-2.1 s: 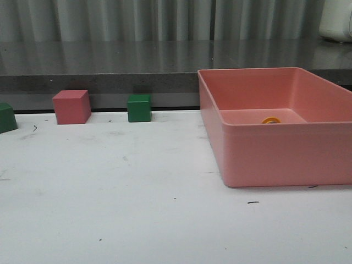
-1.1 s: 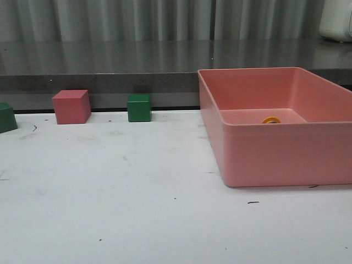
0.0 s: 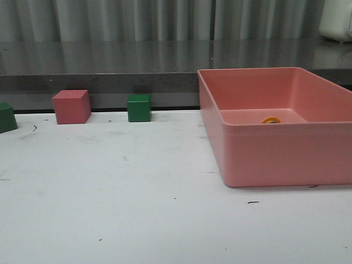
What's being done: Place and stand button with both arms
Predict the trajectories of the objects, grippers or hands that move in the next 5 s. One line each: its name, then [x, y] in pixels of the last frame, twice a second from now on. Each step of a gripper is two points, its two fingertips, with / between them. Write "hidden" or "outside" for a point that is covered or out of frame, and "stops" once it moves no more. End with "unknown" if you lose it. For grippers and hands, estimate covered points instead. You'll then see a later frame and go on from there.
yellow-capped push button: [278, 137] [278, 137] [278, 137] [278, 137] [278, 137] hidden hidden hidden hidden [111, 122] [107, 132]
robot's right gripper: outside outside outside [326, 49]/outside [275, 107]/[311, 106] [260, 133]/[293, 135] [265, 144]/[286, 144] [265, 112]/[286, 112] [234, 41]/[258, 41] [115, 100]/[143, 100] [82, 155]/[110, 153]

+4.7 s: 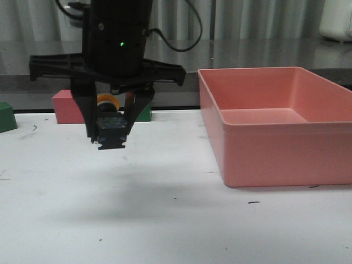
yellow-capped push button: [111, 122] [105, 140] [99, 158] [94, 173] stops
robot's left gripper: outside outside outside outside outside outside outside outside outside outside/[31, 52] [60, 125]/[102, 127]
robot's right gripper: [95, 132]/[124, 131] [76, 160]/[103, 161] [77, 169]/[103, 171] [76, 181]/[111, 182] [72, 89]/[111, 86] outside outside outside outside stops

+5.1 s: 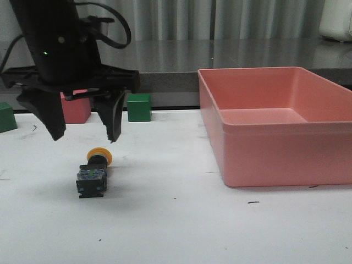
yellow-capped push button: [94, 173] [94, 173] [94, 173] [93, 173] [93, 173] [90, 141] [72, 104] hidden hidden [1, 81] [1, 88]
robot's left gripper: [65, 136]/[107, 138] [79, 157]/[117, 157] [84, 166]/[121, 166] [81, 169]/[111, 168] [80, 178]/[109, 177] [90, 172]/[108, 172] [54, 100]/[72, 99] outside/[5, 73] outside outside/[6, 81] outside/[9, 81]

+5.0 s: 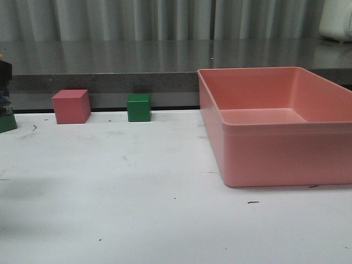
yellow-capped push button: [1, 86] [15, 134] [21, 143] [27, 151] [27, 155] stops
robot's left gripper: outside/[8, 80] [15, 128]/[32, 128] [29, 150]/[44, 150] [30, 146]/[47, 147] [17, 162]/[46, 164] outside/[10, 105] outside outside outside outside outside

